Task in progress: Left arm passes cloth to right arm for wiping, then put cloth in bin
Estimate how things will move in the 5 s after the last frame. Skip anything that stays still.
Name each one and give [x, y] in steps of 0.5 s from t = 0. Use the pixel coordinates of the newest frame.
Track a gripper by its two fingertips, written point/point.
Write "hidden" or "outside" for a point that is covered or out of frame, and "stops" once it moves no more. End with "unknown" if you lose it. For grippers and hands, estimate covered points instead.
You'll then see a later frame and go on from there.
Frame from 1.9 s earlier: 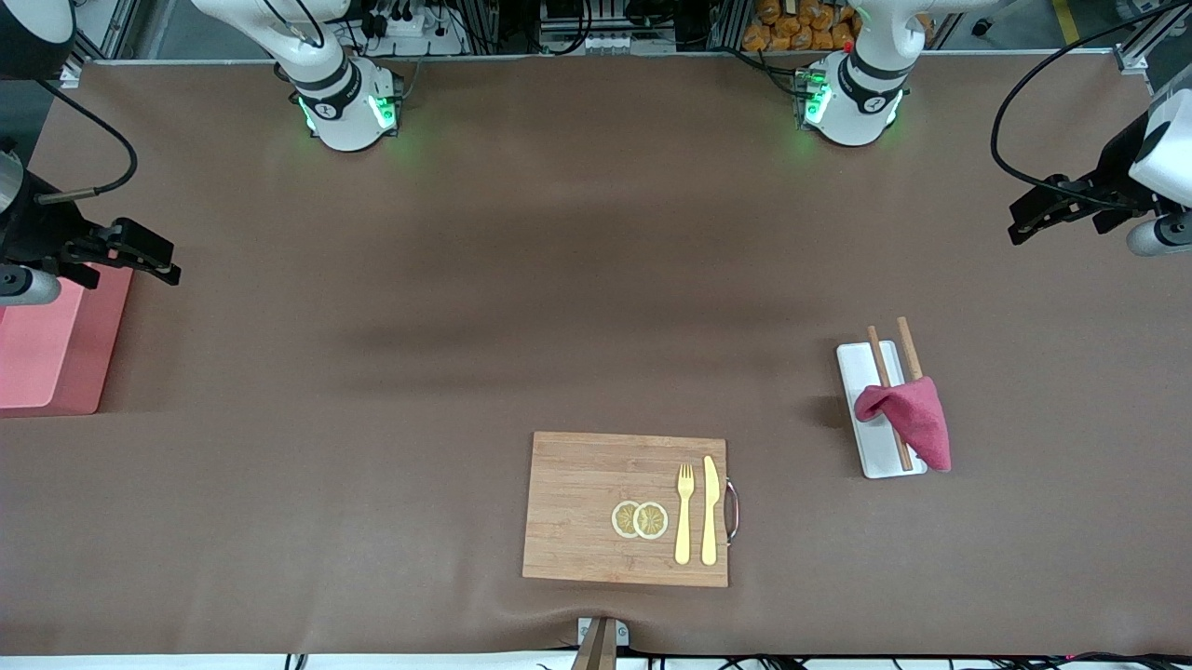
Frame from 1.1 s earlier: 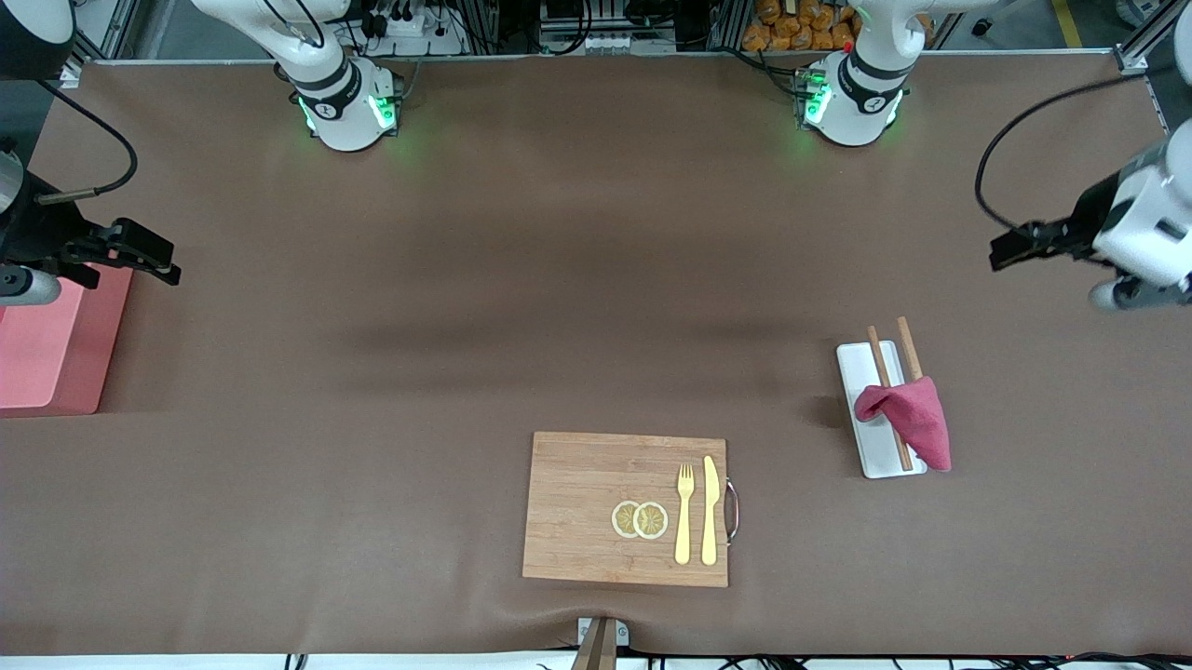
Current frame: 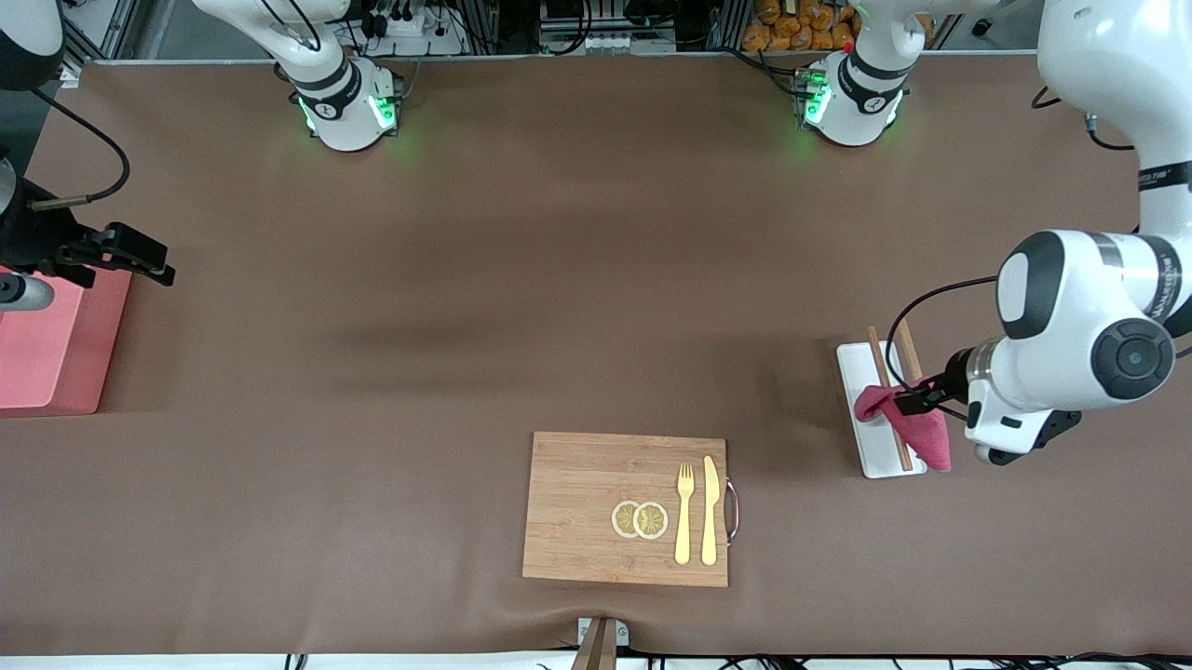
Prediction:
pink cloth: [911, 417] [911, 417] [911, 417] [908, 418] [898, 418] [861, 409] [755, 379] [653, 355] [582, 344] [570, 333] [575, 331]
robot's left gripper: [902, 398]/[952, 369] [892, 412]/[939, 383] [894, 408]/[927, 388] [898, 399]/[904, 396] [904, 402]/[906, 401] [859, 382]/[861, 381] [752, 345]/[754, 344] [634, 324]/[634, 322] [562, 316]/[562, 315] [546, 306]/[547, 304] [544, 312]/[549, 301]
robot's right gripper: [96, 280]/[169, 278] [98, 280]/[171, 277] [100, 280]/[173, 277] [102, 280]/[174, 277] [168, 251]/[231, 265] [258, 209]/[303, 243] [374, 203]/[406, 256] [458, 243]/[478, 303] [516, 273]/[531, 331] [535, 313]/[543, 350] [545, 327]/[546, 330]

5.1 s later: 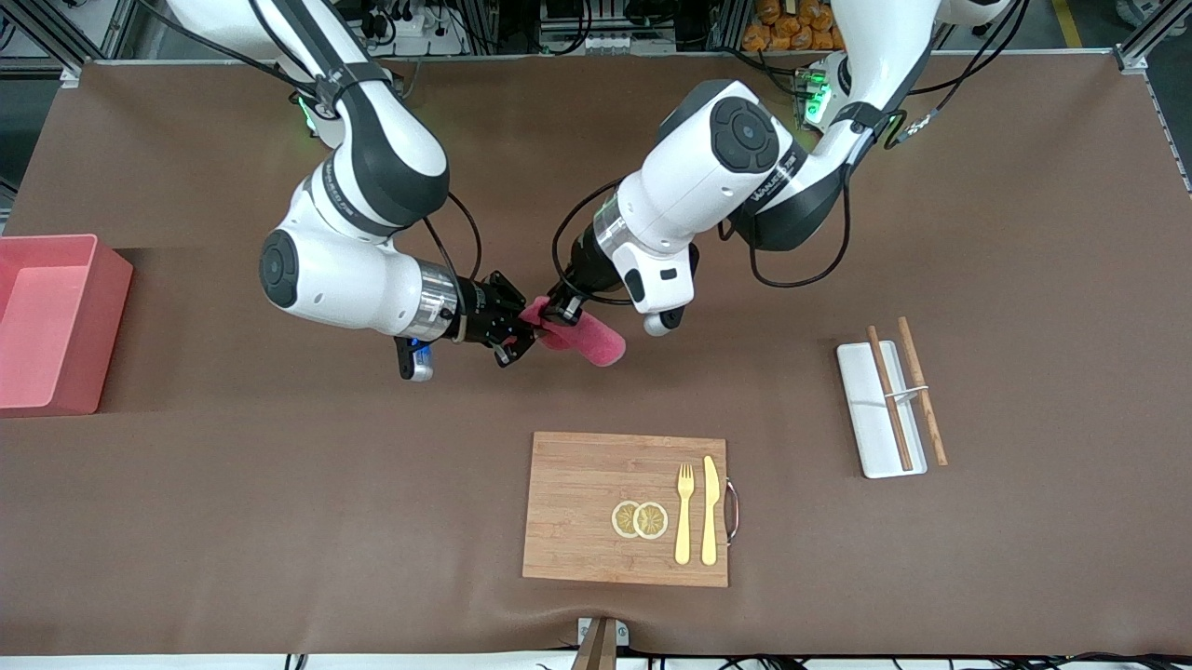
pink cloth: [575, 331] [516, 344] [453, 360] [360, 389] [246, 406] [163, 416] [273, 407] [372, 396] [354, 382] [152, 385] hidden
robot's left gripper: [545, 314]/[551, 298] [612, 330]/[640, 279] [764, 326]/[814, 286] [897, 327]/[959, 301] [980, 297]/[1053, 285] [1009, 261]/[1088, 255] [996, 259]/[1074, 254] stops
robot's right gripper: [545, 327]/[546, 330] [520, 333]/[522, 335] [436, 370]/[437, 372] [335, 398]/[337, 399] [201, 413]/[204, 413] [141, 428]/[144, 427] [277, 434]/[280, 435] [380, 409]/[382, 410] [340, 396]/[342, 397] [140, 405]/[143, 405] outside

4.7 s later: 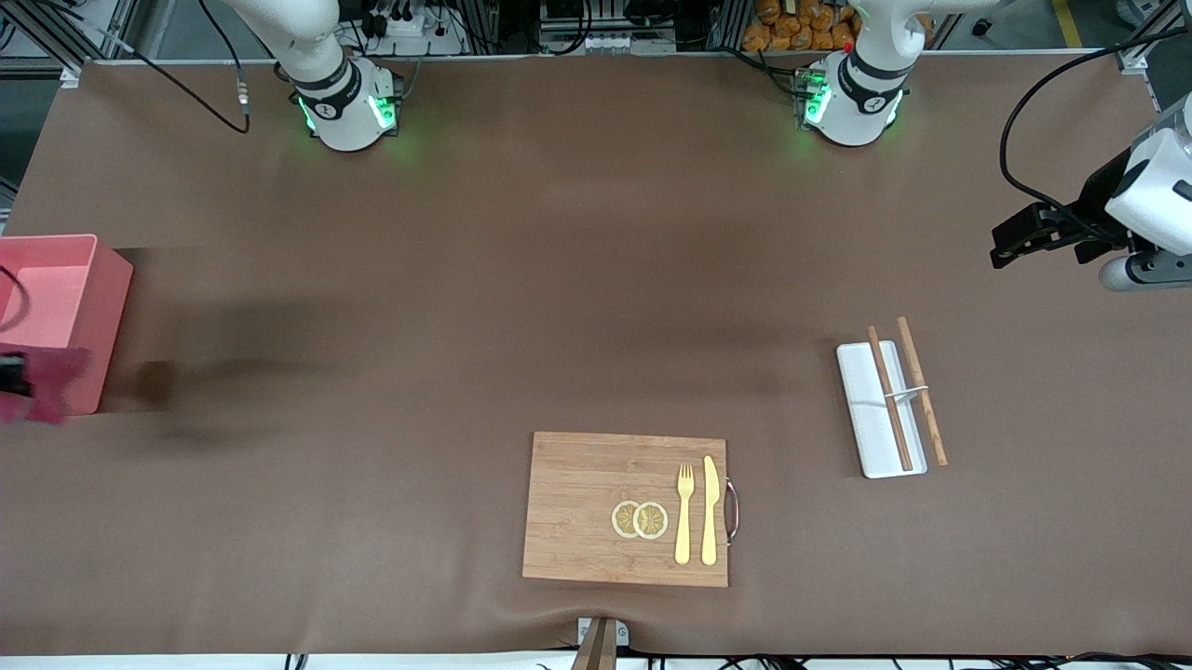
robot's right gripper: [21, 390]/[25, 390] outside outside outside [53, 355]/[119, 344] [174, 342]/[238, 347] [184, 271]/[250, 282] [175, 230]/[241, 242] [154, 241]/[220, 253] stops

